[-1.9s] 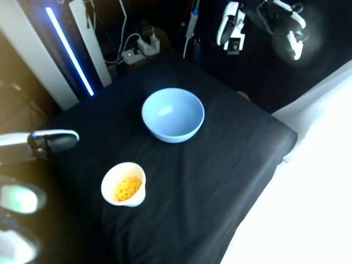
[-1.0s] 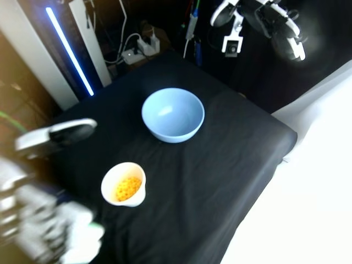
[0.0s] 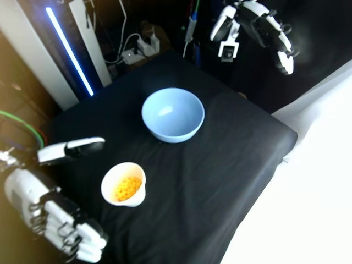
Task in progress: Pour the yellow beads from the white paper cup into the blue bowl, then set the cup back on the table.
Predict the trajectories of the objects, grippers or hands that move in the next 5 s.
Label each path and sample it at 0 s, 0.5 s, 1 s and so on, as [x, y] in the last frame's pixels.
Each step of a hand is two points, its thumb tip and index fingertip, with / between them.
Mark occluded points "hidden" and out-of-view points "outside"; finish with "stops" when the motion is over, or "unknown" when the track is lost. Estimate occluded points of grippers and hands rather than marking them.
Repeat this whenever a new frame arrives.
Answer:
white paper cup: [124, 185] [124, 185] [124, 185] [124, 185] [124, 185] [124, 185] [124, 183] [125, 181] [127, 179] [129, 176] [132, 172]
yellow beads: [128, 189] [128, 189] [128, 189] [128, 189] [128, 189] [128, 189] [128, 188] [128, 186] [130, 184] [131, 182] [133, 179]
left robot hand: [103, 142]/[107, 238] [107, 146]/[109, 241] [114, 164]/[118, 238] [119, 163]/[127, 235] [126, 161]/[138, 228] [127, 155]/[145, 223] [129, 161]/[147, 213] [129, 164]/[148, 207] [129, 166]/[148, 204] [129, 167]/[149, 200] [131, 165]/[152, 196]
right robot hand: [213, 40]/[285, 72] [212, 42]/[283, 74] [211, 43]/[282, 74] [210, 44]/[280, 73] [208, 43]/[278, 72] [207, 42]/[277, 72] [206, 45]/[274, 73] [205, 47]/[271, 75] [205, 48]/[269, 76] [205, 49]/[266, 77] [206, 50]/[266, 78]

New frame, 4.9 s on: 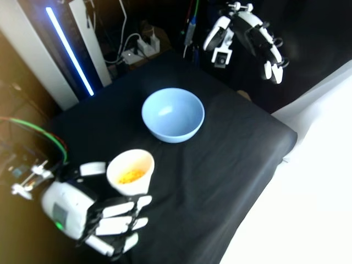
white paper cup: [131, 174] [134, 164] [135, 161] [145, 146] [154, 134] [159, 131] [164, 128] [170, 121] [171, 115] [173, 114] [174, 115]
yellow beads: [133, 180] [136, 173] [136, 170] hidden hidden hidden hidden hidden hidden hidden hidden
left robot hand: [131, 166]/[151, 197] [131, 158]/[158, 190] [132, 156]/[161, 186] [141, 145]/[172, 169] [148, 136]/[182, 154] [150, 131]/[186, 148] [153, 126]/[190, 143] [157, 123]/[196, 132] [158, 122]/[197, 125] [159, 126]/[198, 131] [160, 133]/[199, 136]
right robot hand: [206, 50]/[266, 78] [206, 50]/[267, 78] [207, 51]/[266, 79] [205, 52]/[264, 81] [204, 53]/[262, 83] stops

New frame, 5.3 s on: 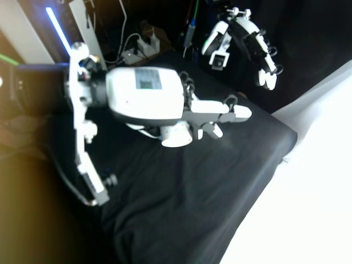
white paper cup: [174, 116] [175, 113] [177, 108] [174, 108] [173, 110] [160, 117] [141, 137] [126, 151] [110, 165] [100, 174] [98, 176]
left robot hand: [160, 137]/[200, 137] [162, 135]/[201, 130] [164, 129]/[206, 120] [162, 131]/[204, 120] [158, 134]/[201, 127] [148, 123]/[187, 127] [131, 140]/[170, 155] [116, 149]/[154, 174] [102, 160]/[136, 189] [94, 168]/[122, 198] [94, 169]/[118, 200]
right robot hand: [203, 54]/[261, 85] [203, 54]/[261, 85] [203, 54]/[261, 85] [204, 54]/[261, 86] [204, 55]/[261, 86] [203, 57]/[258, 88] [204, 57]/[258, 89] [205, 58]/[259, 88] [205, 59]/[258, 89] stops

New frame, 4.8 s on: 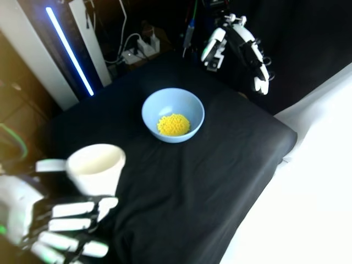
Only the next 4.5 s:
white paper cup: [97, 177] [101, 176] [106, 176] [105, 176] [127, 189] [134, 194] [139, 198] [143, 200] stops
left robot hand: [92, 170]/[117, 201] [98, 168]/[119, 199] [104, 167]/[121, 197] [104, 166]/[121, 196] [108, 158]/[112, 221] [106, 156]/[108, 225] [103, 154]/[105, 226] [96, 152]/[97, 226] [79, 145]/[69, 237] [64, 135]/[36, 263]
right robot hand: [203, 61]/[256, 90] [202, 62]/[256, 91] [202, 63]/[255, 91] [202, 62]/[255, 91] [202, 63]/[255, 91] [202, 61]/[255, 91] [202, 59]/[255, 90] [203, 54]/[258, 86] [205, 36]/[274, 70] [210, 13]/[288, 51]

